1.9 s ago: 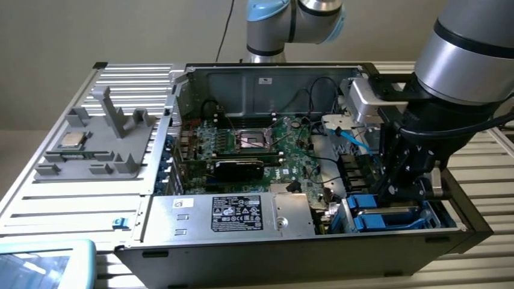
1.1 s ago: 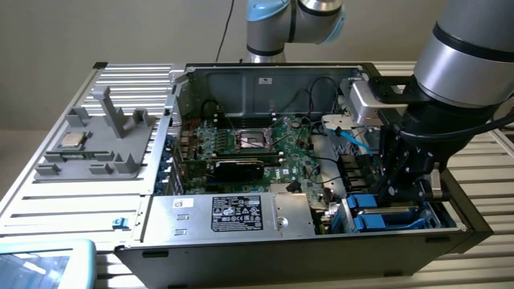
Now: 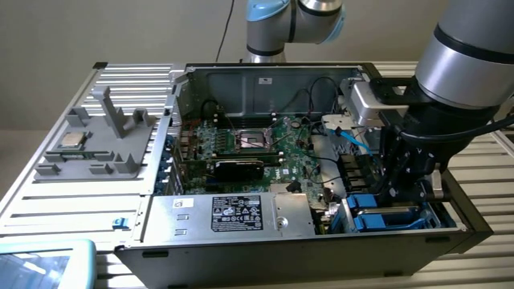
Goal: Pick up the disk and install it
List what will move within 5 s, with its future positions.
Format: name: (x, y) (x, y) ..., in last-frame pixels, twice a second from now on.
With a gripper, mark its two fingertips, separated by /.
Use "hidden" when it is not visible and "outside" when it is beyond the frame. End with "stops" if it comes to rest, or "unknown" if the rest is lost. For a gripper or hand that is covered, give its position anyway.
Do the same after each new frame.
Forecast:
gripper: (387, 191)/(388, 195) (387, 187)/(391, 196) (395, 179)/(399, 188) (402, 172)/(407, 181) (407, 169)/(412, 177) (408, 169)/(413, 177) (408, 168)/(413, 177) (408, 168)/(413, 177) (410, 172)/(410, 173) stops

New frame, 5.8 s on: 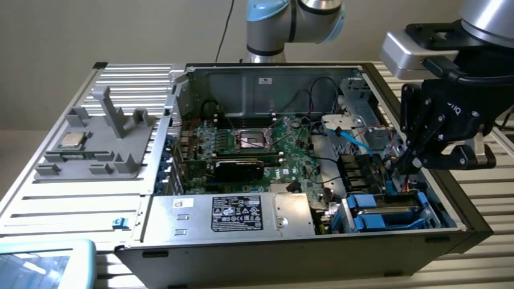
gripper: (407, 168)/(407, 168) (406, 166)/(406, 166) (405, 165)/(405, 165) (404, 164)/(404, 164) (402, 163)/(402, 163) (401, 163)/(401, 164) (400, 164)/(401, 164) (400, 164)/(401, 164) (400, 164)/(401, 165) (400, 163)/(401, 164) (398, 159)/(398, 159)

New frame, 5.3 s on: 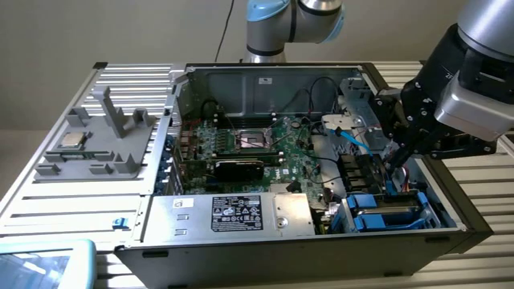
gripper: (397, 158)/(397, 159) (395, 158)/(396, 159) (394, 159)/(394, 159) (394, 159)/(395, 159) (395, 159)/(395, 159) (394, 159)/(395, 159) (394, 162)/(394, 162) (393, 166)/(393, 166) (392, 168)/(393, 168) (397, 179)/(397, 179) (396, 183)/(396, 184)

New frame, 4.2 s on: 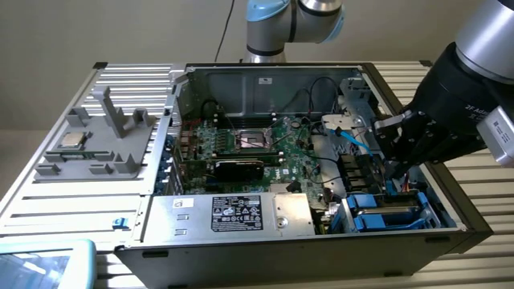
gripper: (393, 171)/(394, 171) (397, 182)/(398, 182) (395, 185)/(395, 185) (392, 187)/(393, 187) (391, 189)/(392, 189) (397, 186)/(397, 186) (402, 187)/(403, 187) (401, 189)/(401, 189) (402, 185)/(402, 185) (404, 171)/(405, 171) (404, 166)/(404, 166)

